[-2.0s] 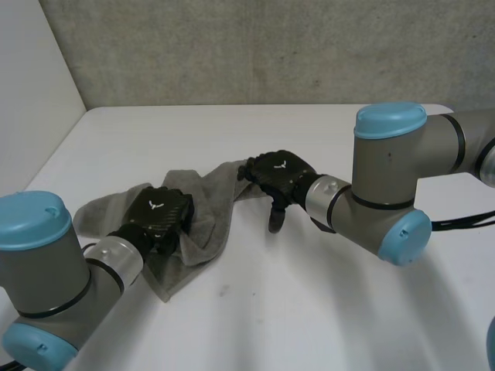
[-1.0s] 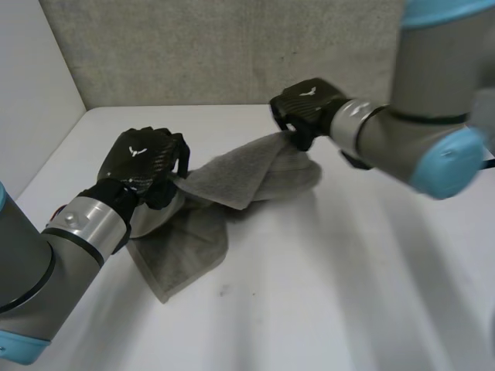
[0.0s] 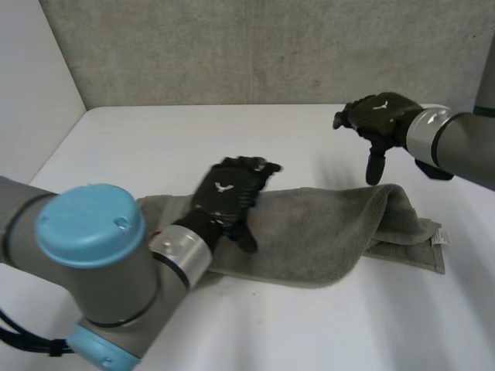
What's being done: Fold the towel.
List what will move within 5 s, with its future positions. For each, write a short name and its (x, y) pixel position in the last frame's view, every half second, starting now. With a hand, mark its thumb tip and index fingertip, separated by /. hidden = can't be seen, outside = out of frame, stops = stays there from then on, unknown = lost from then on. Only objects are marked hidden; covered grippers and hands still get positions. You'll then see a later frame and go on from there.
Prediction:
gray towel: (288, 236) (288, 236) (288, 236) (287, 233) (286, 227) (283, 217) (281, 207) (271, 205) (260, 205) (268, 209) (254, 186)
left robot hand: (253, 250)/(278, 168) (143, 264)/(176, 198) (154, 268)/(179, 223) (158, 268)/(183, 223) (167, 250)/(190, 210) (176, 208)/(192, 180) (184, 165)/(195, 150) (176, 187)/(185, 178) (163, 226)/(172, 219) (177, 175)/(187, 167) (196, 120)/(206, 111)
right robot hand: (372, 182)/(336, 126) (346, 305)/(301, 239) (337, 296)/(312, 257) (336, 263)/(318, 243) (338, 235)/(321, 216) (338, 191)/(323, 175) (338, 148)/(324, 134) (334, 182)/(317, 171) (329, 237)/(307, 227) (348, 238)/(313, 174) (341, 258)/(327, 189)

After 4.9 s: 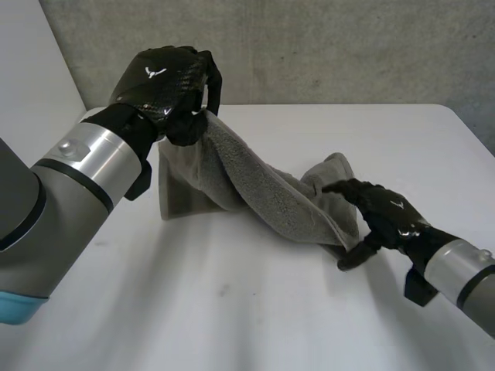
gray towel: (255, 187) (250, 181) (248, 185) (247, 186) (264, 189) (275, 209) (269, 210) (260, 193) (253, 178) (251, 174) (250, 171)
left robot hand: (202, 122)/(212, 113) (174, 111)/(183, 101) (161, 124)/(170, 115) (151, 131)/(159, 122) (146, 139)/(153, 130) (161, 174)/(169, 165) (162, 195)/(170, 185) (146, 196)/(153, 187) (133, 197)/(140, 188) (130, 198)/(137, 189) (129, 202)/(136, 192)
right robot hand: (342, 266)/(323, 189) (337, 225)/(341, 185) (339, 227)/(339, 198) (345, 223)/(345, 200) (375, 189)/(365, 171) (376, 184)/(357, 173) (357, 203)/(337, 192) (341, 218)/(321, 206) (333, 229)/(315, 215) (353, 218)/(348, 202) (372, 208)/(374, 192)

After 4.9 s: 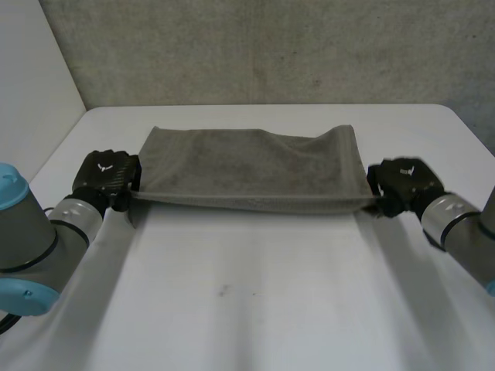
gray towel: (250, 171) (253, 174) (256, 177) (257, 173) (265, 188) (255, 155) (228, 81) (243, 176) (247, 199) (256, 208) (265, 218)
left robot hand: (128, 199)/(135, 190) (132, 211)/(139, 200) (135, 223)/(142, 210) (122, 214)/(129, 203) (94, 187)/(103, 174) (71, 126)/(80, 111) (52, 45)/(58, 29) (83, 155)/(90, 147) (89, 186)/(97, 180) (87, 201)/(96, 193) (96, 207)/(105, 199)
right robot hand: (370, 209)/(374, 192) (379, 207)/(377, 191) (389, 206)/(381, 189) (397, 203)/(388, 186) (432, 169)/(417, 152) (437, 110)/(419, 92) (409, 45)/(394, 28) (365, 200)/(350, 190) (381, 239)/(367, 224) (422, 232)/(407, 217) (444, 215)/(427, 202)

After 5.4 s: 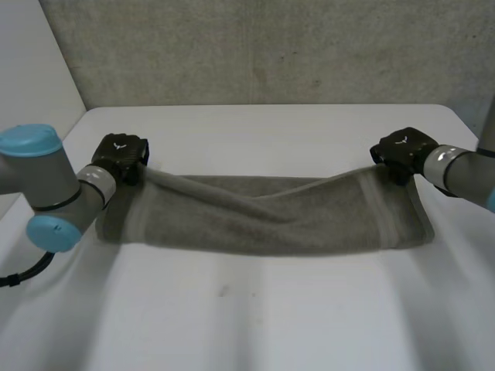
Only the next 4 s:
gray towel: (265, 213) (265, 203) (265, 209) (265, 209) (340, 216) (301, 216) (274, 217) (265, 214) (251, 209)
left robot hand: (138, 174)/(145, 165) (138, 175)/(145, 163) (141, 192)/(159, 133) (138, 215)/(153, 145) (142, 223)/(157, 154) (142, 221)/(157, 151) (144, 221)/(160, 149) (147, 220)/(164, 148) (147, 218)/(165, 146)
right robot hand: (390, 172)/(376, 161) (387, 169)/(374, 155) (403, 180)/(374, 128) (420, 246)/(398, 213) (493, 185)/(493, 162) (329, 210)/(314, 192) (265, 246)/(247, 225) (296, 239)/(277, 215) (211, 223)/(195, 207)

